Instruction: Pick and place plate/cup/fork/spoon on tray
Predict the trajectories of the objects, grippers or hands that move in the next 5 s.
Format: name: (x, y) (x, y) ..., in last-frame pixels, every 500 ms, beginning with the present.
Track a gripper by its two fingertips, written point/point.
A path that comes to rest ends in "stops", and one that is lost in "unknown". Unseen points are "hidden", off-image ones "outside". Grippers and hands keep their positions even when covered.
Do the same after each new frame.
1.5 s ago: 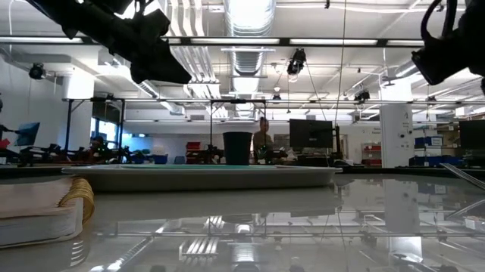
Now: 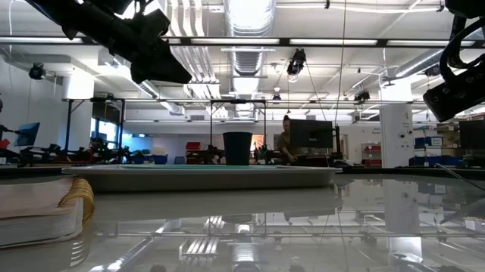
fork with pink handle: (476, 183) (405, 121) (333, 60) (301, 47) (278, 47) (259, 45) (258, 42) (257, 39) (252, 38) (244, 41) (227, 51)
robot's left gripper: (186, 79)/(188, 76) (190, 75)/(191, 72) (209, 67)/(210, 63) (233, 59)/(234, 54) (243, 54)/(243, 49) (250, 55)/(250, 50) (252, 56)/(252, 50) (251, 59)/(253, 49) (251, 58)/(254, 50) (252, 60)/(253, 58) (235, 55)/(235, 54)
robot's right gripper: outside (442, 116)/(442, 117) (326, 36)/(326, 37) (277, 42)/(277, 43) (261, 44)/(262, 46) (257, 34)/(257, 35) (256, 32)/(256, 33) (258, 31)/(259, 32) (247, 33)/(248, 34) (242, 38)/(245, 43) (258, 26)/(262, 40)

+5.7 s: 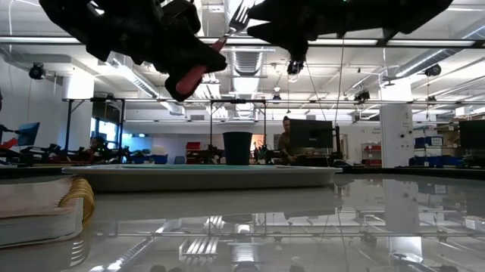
fork with pink handle: (214, 49) (214, 49) (228, 53) (246, 57) (265, 63) (273, 66) (273, 67) (272, 69) (269, 70) (237, 77) (186, 88)
robot's left gripper: (221, 61)/(221, 60) (221, 60)/(221, 59) (222, 61)/(220, 56) (217, 36)/(215, 25) (232, 41)/(234, 34) (257, 48)/(265, 41) (265, 65)/(276, 58) (271, 67)/(276, 64) (273, 67)/(275, 66) (252, 69)/(253, 68) (186, 88)/(187, 87)
robot's right gripper: (247, 14)/(248, 29) (217, 11)/(219, 23) (218, 21)/(218, 21) (233, 28)/(233, 28) (258, 29)/(258, 29) (266, 37)/(266, 37) (266, 37)/(266, 37) (266, 37)/(266, 37) (265, 40)/(265, 40) (267, 33)/(273, 39) (293, 30)/(299, 38)

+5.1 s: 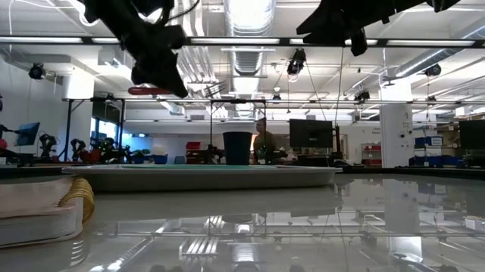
fork with pink handle: (176, 90) (169, 125) (169, 153) (173, 157) hidden hidden hidden hidden hidden hidden hidden
robot's left gripper: (183, 94)/(183, 93) (171, 131)/(172, 131) (170, 157)/(172, 156) (175, 164)/(177, 163) (174, 161)/(175, 160) (157, 166)/(158, 166) (154, 167)/(155, 167) (150, 169)/(151, 169) (143, 159)/(143, 159) (176, 149)/(177, 149) (184, 156)/(184, 156)
robot's right gripper: (296, 33)/(301, 40) (298, 46)/(303, 51) (300, 55)/(305, 60) (300, 55)/(305, 60) (300, 56)/(305, 60) (300, 56)/(305, 61) stops

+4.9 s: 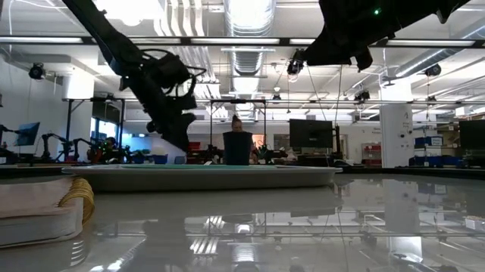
robot's left gripper: (189, 150)/(189, 150) (180, 168)/(180, 168) (183, 169)/(183, 169) (170, 150)/(170, 150) (151, 163)/(151, 163) (140, 169)/(140, 169) (143, 165)/(143, 165) (165, 112)/(165, 112) (158, 56)/(158, 56) (131, 44)/(131, 44) (111, 51)/(111, 51)
robot's right gripper: (301, 59)/(306, 63) (302, 60)/(307, 64) (302, 61)/(307, 65) (302, 61)/(307, 65) (302, 62)/(307, 66) (302, 62)/(307, 65) (302, 62)/(307, 66) (304, 67)/(306, 69) (335, 62)/(335, 65) (363, 66)/(361, 68) (374, 66)/(373, 66)

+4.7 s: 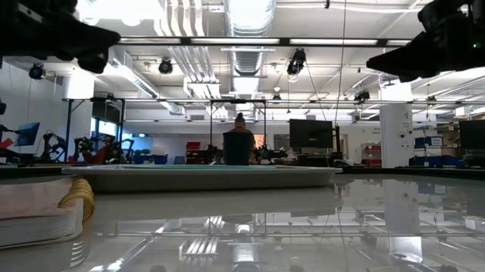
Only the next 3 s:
robot's left gripper: (120, 44)/(120, 44) (114, 65)/(114, 65) (116, 75)/(116, 75) (117, 82)/(117, 82) (117, 87)/(117, 87) stops
robot's right gripper: (369, 65)/(367, 67) (378, 65)/(377, 65) (382, 66)/(382, 66) (376, 85)/(376, 85) (377, 84)/(377, 84) (382, 79)/(382, 79) (383, 81)/(383, 81)

